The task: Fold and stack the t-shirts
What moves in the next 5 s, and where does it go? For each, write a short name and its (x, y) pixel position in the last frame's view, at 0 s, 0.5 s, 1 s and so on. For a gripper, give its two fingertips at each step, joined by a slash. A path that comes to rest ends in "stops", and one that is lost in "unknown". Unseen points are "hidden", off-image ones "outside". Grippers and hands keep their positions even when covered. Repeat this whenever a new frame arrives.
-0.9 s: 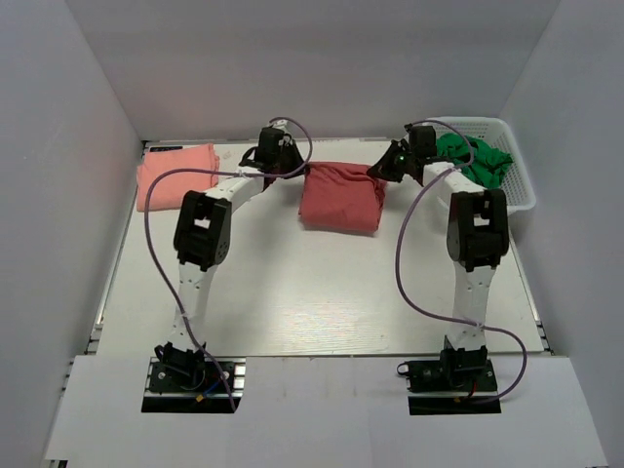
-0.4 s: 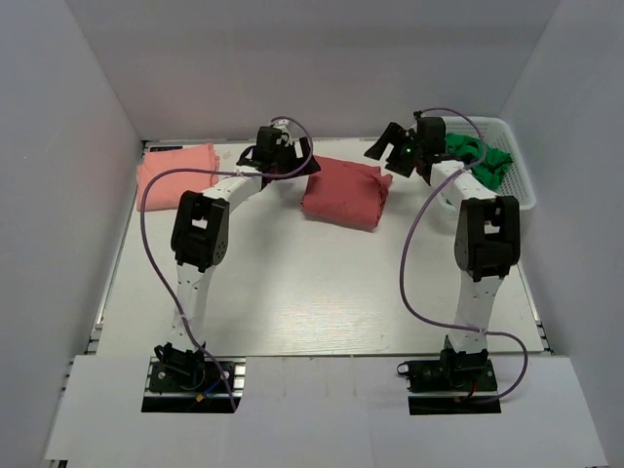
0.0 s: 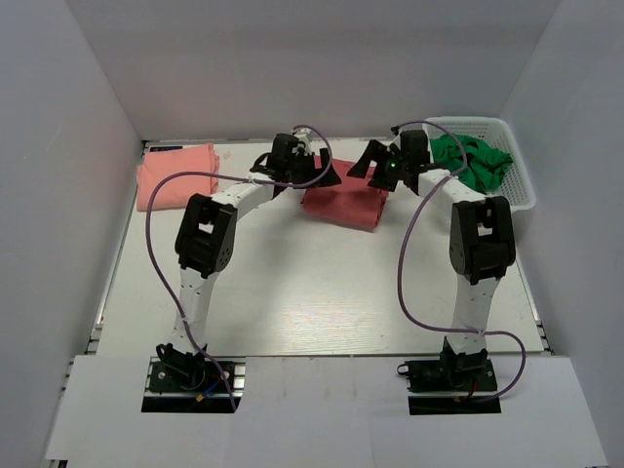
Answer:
red folded t-shirt: (346, 192) (341, 215) (332, 267) (332, 267) (332, 265) (330, 260) (331, 259) (338, 254) (341, 249) stops
robot's left gripper: (318, 183)/(340, 181) (313, 227)/(334, 224) (280, 246)/(305, 243) (279, 250)/(295, 247) (291, 237)/(291, 237) (294, 219)/(294, 219) (303, 220)/(303, 220) (308, 219)/(308, 219) (294, 208)/(321, 208) (292, 238)/(318, 240) (307, 241)/(327, 243)
robot's right gripper: (349, 173)/(369, 183) (344, 215)/(361, 225) (347, 247)/(365, 250) (346, 228)/(365, 231) (348, 226)/(348, 226) (360, 217)/(360, 217) (373, 229)/(373, 229) (379, 225)/(379, 225) (370, 208)/(384, 211) (374, 209)/(399, 214) (376, 220)/(401, 225)

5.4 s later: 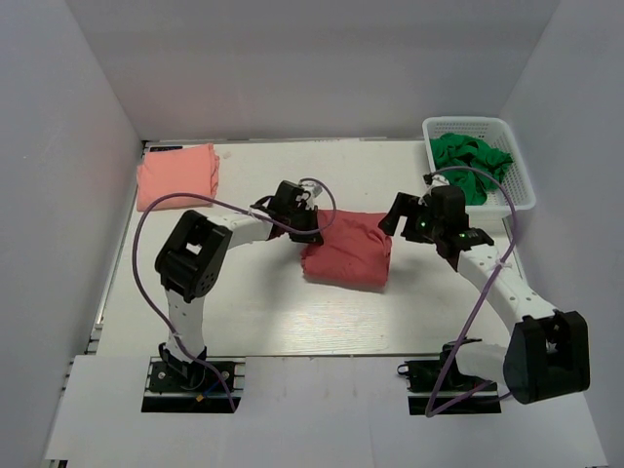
red folded t-shirt: (347, 249) (310, 222) (243, 174) (200, 158) (196, 158) (186, 163) (181, 169) stops
robot's left gripper: (321, 242)/(321, 242) (288, 211)/(288, 211) (228, 155)/(228, 155) (184, 133)/(184, 133) (181, 141)/(181, 141) (165, 142)/(165, 142) (137, 157)/(162, 159) (135, 150)/(164, 148) (164, 157)/(188, 149) (179, 167)/(201, 159) (174, 145)/(198, 138)
robot's right gripper: (381, 223)/(406, 229) (390, 222)/(417, 229) (389, 223)/(417, 230) (386, 216)/(412, 224) (385, 212)/(412, 219) (383, 212)/(410, 219) (379, 205)/(405, 213) (380, 200)/(407, 207) (381, 207)/(408, 215) stops

